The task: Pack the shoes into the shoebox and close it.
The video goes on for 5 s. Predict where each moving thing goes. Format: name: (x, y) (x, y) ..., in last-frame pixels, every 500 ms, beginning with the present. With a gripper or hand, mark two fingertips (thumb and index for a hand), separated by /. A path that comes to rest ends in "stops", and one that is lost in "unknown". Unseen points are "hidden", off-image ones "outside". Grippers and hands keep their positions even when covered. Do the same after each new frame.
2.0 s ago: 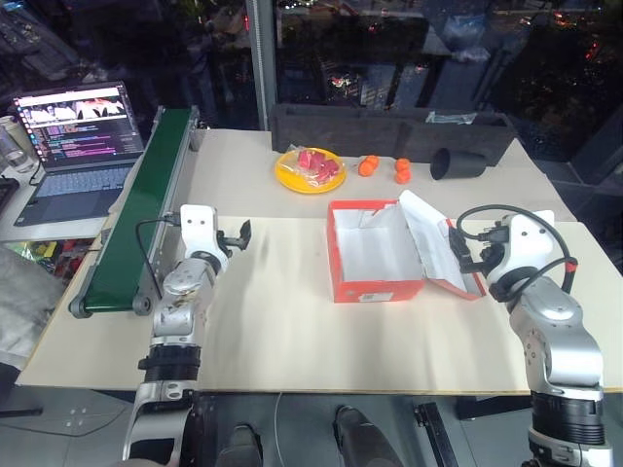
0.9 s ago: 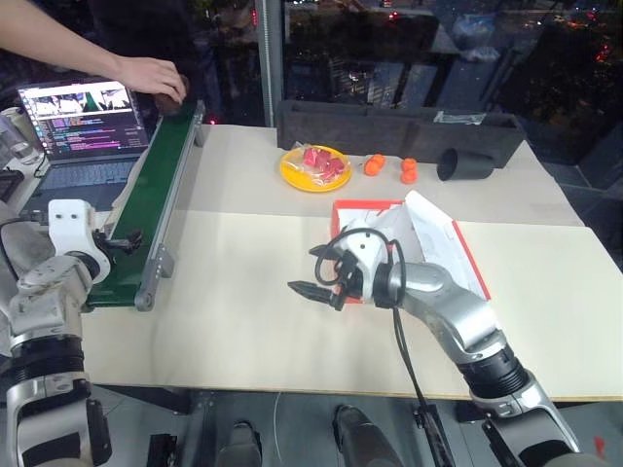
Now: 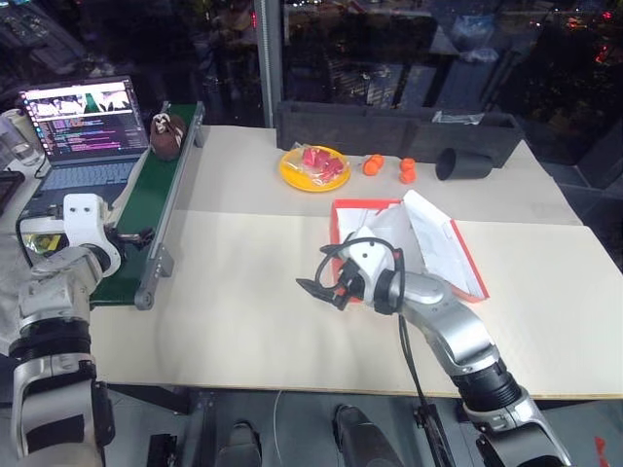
brown shoe with white laces: (166, 137) (157, 161) (146, 187) (137, 214) (153, 180) (213, 137) (316, 173) (318, 173) (320, 170) (378, 199) (418, 238)
red shoebox with hinged lid: (399, 250) (399, 250) (399, 250) (399, 250) (407, 250) (407, 250) (407, 250) (407, 250) (407, 250) (408, 250) (413, 250)
left gripper: (95, 231)/(152, 231) (99, 231)/(155, 231) (100, 223)/(155, 223) (107, 230)/(152, 231) (130, 196)/(168, 199) (189, 158)/(232, 166) (295, 185)/(329, 200) (297, 185)/(332, 199) (299, 183)/(334, 197) (311, 215)/(342, 236) (315, 238)/(342, 266)
right gripper: (295, 279)/(319, 249) (303, 287)/(327, 257) (300, 285)/(325, 255) (301, 279)/(327, 251) (308, 237)/(337, 219) (319, 179)/(345, 184) (332, 157)/(341, 182) (337, 159)/(342, 175) (342, 159)/(346, 173) (396, 185)/(399, 194) (430, 213)/(432, 221)

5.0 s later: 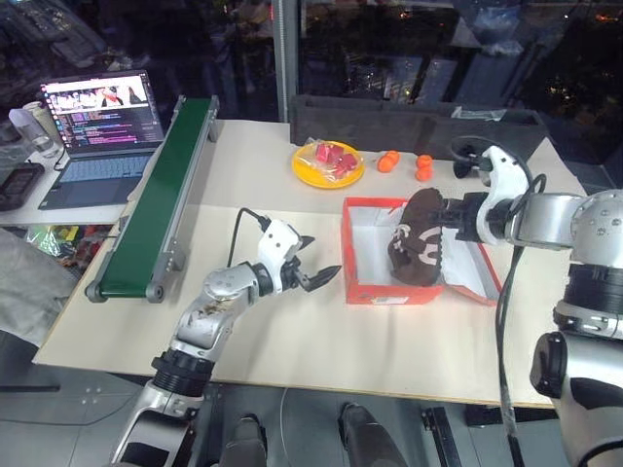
brown shoe with white laces: (418, 238) (416, 263) (403, 265) stops
brown shoe with white laces: hidden hidden hidden (4, 105) (181, 86) (191, 109) (182, 128) (173, 152) (165, 175) (161, 194) (174, 203)
red shoebox with hinged lid: (413, 250) (420, 251) (422, 258) stops
left gripper: (315, 238)/(342, 266) (309, 261)/(325, 299) (312, 259)/(330, 298) (193, 204)/(245, 203) (134, 214)/(185, 214) (129, 232)/(183, 232) (129, 226)/(183, 226) (122, 210)/(174, 212) (122, 205)/(171, 208) (139, 217)/(179, 220) (157, 222)/(190, 226)
right gripper: (430, 213)/(432, 221) (427, 233)/(428, 241) (409, 237)/(412, 244) (349, 177)/(375, 164) (298, 272)/(322, 239) (292, 272)/(319, 245) (294, 271)/(322, 247) (296, 273)/(324, 250) (296, 272)/(325, 249) (298, 267)/(328, 247) (303, 256)/(335, 239)
human hand on the left: outside outside outside (6, 132)/(12, 117) (195, 105)/(201, 98) (127, 132)/(144, 123) (4, 233)/(14, 225) outside outside outside outside

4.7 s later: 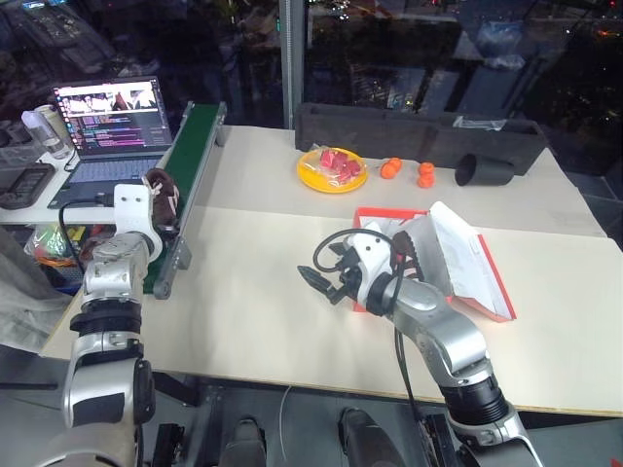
brown shoe with white laces: (161, 199) (182, 206) (204, 212) (224, 217) (224, 217) (223, 217) (223, 217) (223, 215) (219, 214) (220, 216) (225, 213)
left gripper: (144, 222)/(176, 227) (166, 222)/(200, 226) (187, 223)/(223, 226) (204, 223)/(243, 227) (200, 220)/(236, 225) (195, 218)/(229, 223) (190, 219)/(227, 225) (189, 232)/(247, 239) (196, 216)/(233, 217) (198, 239)/(235, 241) (206, 237)/(237, 240)
right gripper: (298, 267)/(328, 246) (307, 249)/(339, 235) (315, 232)/(350, 223) (322, 218)/(358, 214) (324, 220)/(360, 216) stops

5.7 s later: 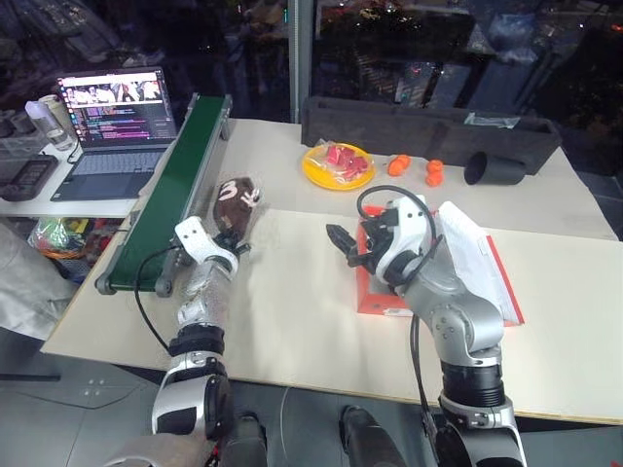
brown shoe with white laces: (235, 208) (289, 201) (323, 193) (327, 192) (327, 191) (330, 195) (337, 203) (348, 201) (351, 200) (356, 203) (370, 207)
left gripper: (220, 231)/(238, 232) (273, 226)/(280, 232) (304, 224)/(307, 238) (315, 226)/(318, 242) (316, 226)/(319, 242) (319, 230)/(322, 244) (319, 238)/(321, 253) (327, 237)/(327, 255) (330, 236)/(329, 254) (328, 240)/(327, 258) (314, 256)/(319, 278)
right gripper: (326, 225)/(361, 221) (341, 197)/(356, 210) (348, 180)/(358, 208) (344, 160)/(353, 189) (350, 173)/(352, 186) (355, 179)/(357, 191) (390, 172)/(392, 205) (368, 158)/(373, 197) (363, 167)/(371, 199) (366, 180)/(372, 197) (377, 184)/(382, 198)
human hand on the left: outside outside outside outside outside (35, 173)/(67, 166) (47, 182)/(78, 175) (53, 179)/(80, 175) (56, 178)/(80, 175) (56, 178)/(79, 175) outside

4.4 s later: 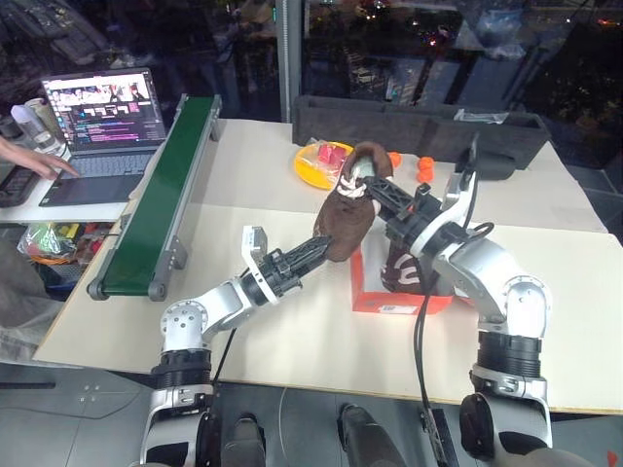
brown shoe with white laces: (353, 202) (367, 206) (381, 211) (394, 234) (393, 253) (385, 255) (381, 257) stops
red shoebox with hinged lid: (422, 258) (422, 258) (422, 258) (422, 258) (424, 259) (426, 261) (427, 263) (427, 263) (427, 263) (427, 260) (428, 238)
left gripper: (331, 236)/(329, 254) (317, 252)/(321, 274) (303, 269)/(313, 294) (297, 280)/(310, 307) (300, 282)/(314, 310) (302, 283)/(316, 311) (304, 282)/(318, 310) (309, 277)/(321, 306) (313, 277)/(325, 306) stops
right gripper: (364, 179)/(370, 197) (375, 183)/(380, 198) (385, 188)/(390, 200) (396, 211)/(400, 220) (396, 223)/(403, 227) (392, 216)/(402, 214) (410, 236)/(424, 229) (463, 291)/(479, 285) (472, 317)/(487, 298) (474, 314)/(501, 291) (505, 237)/(526, 229)
human hand on the left: (56, 178)/(79, 175) outside outside outside outside outside outside outside (108, 198)/(111, 189) (105, 201)/(107, 192) (100, 204)/(103, 195)

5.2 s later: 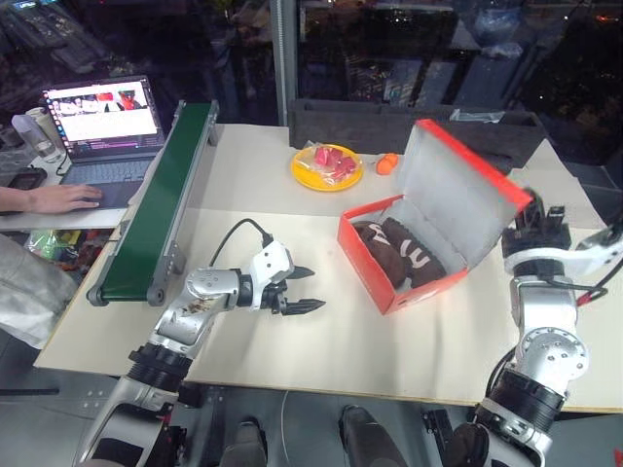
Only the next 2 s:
red shoebox with hinged lid: (428, 224) (409, 254) stops
left gripper: (315, 273)/(326, 303) (315, 272)/(326, 302) (273, 256)/(299, 274) (231, 240)/(271, 246) (213, 234)/(259, 236)
right gripper: (526, 192)/(537, 194) (396, 201)/(404, 223) (441, 220)/(455, 226) (485, 239)/(506, 228) (501, 248)/(525, 232)
human hand on the left: (98, 204)/(101, 196) (107, 198)/(110, 192) (97, 189)/(106, 182) (86, 179)/(103, 172) (82, 176)/(101, 169)

